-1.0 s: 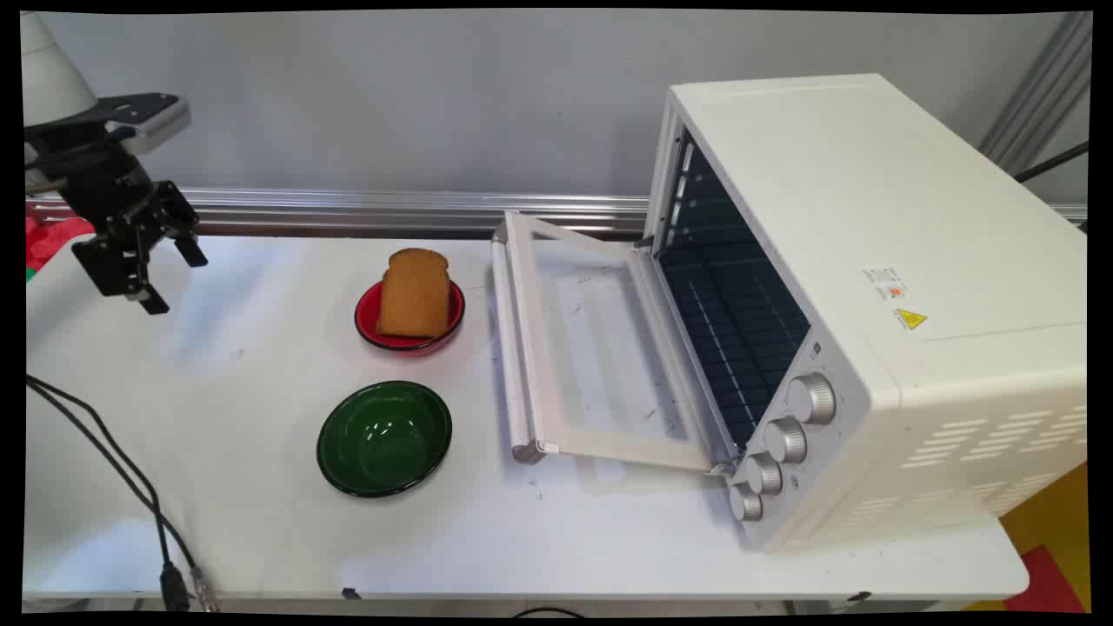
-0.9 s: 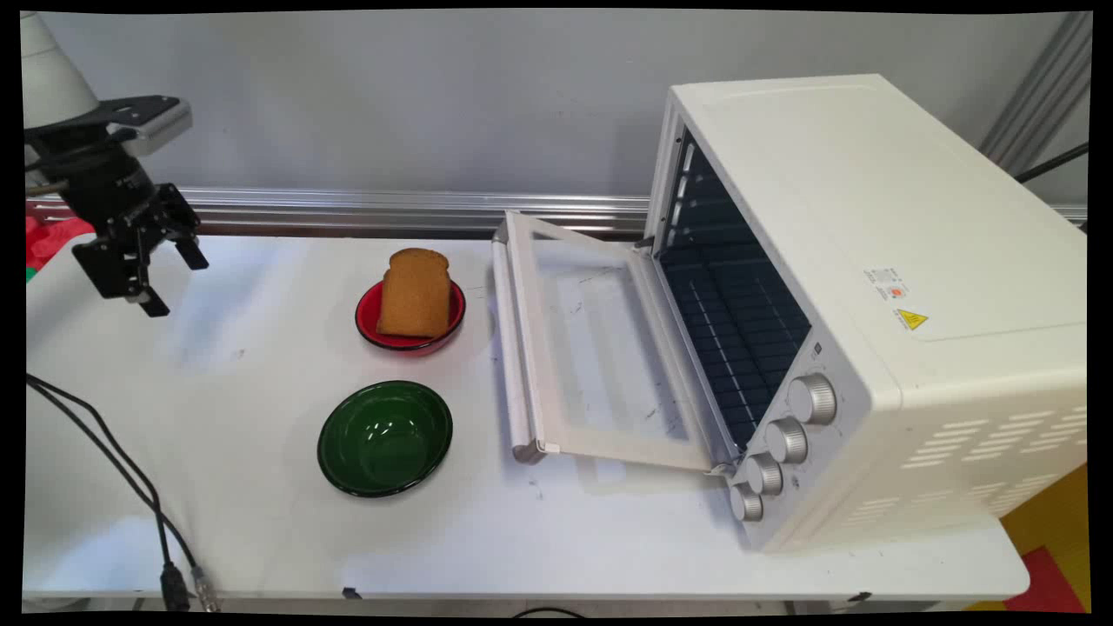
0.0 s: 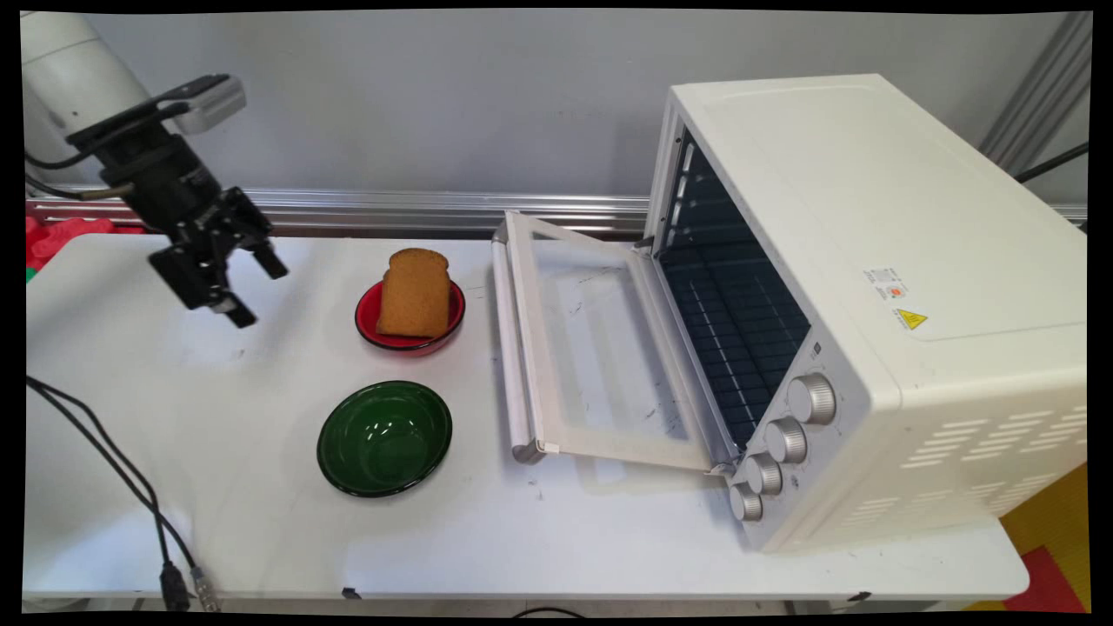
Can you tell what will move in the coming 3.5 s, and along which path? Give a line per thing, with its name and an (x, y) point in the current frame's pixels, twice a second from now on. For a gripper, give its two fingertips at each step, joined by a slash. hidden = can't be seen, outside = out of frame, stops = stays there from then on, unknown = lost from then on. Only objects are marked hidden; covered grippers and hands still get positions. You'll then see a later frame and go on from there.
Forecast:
glass toaster oven door: (602, 346) (602, 346) (602, 346) (602, 346) (602, 346) (602, 346) (615, 332) (630, 318)
black robot gripper: (247, 322)/(280, 273) (351, 338)/(368, 285) (418, 364)/(428, 313) (449, 359)/(454, 347) (476, 367)/(479, 356) (503, 375)/(504, 366) (534, 355)/(537, 346) (566, 333)/(569, 324)

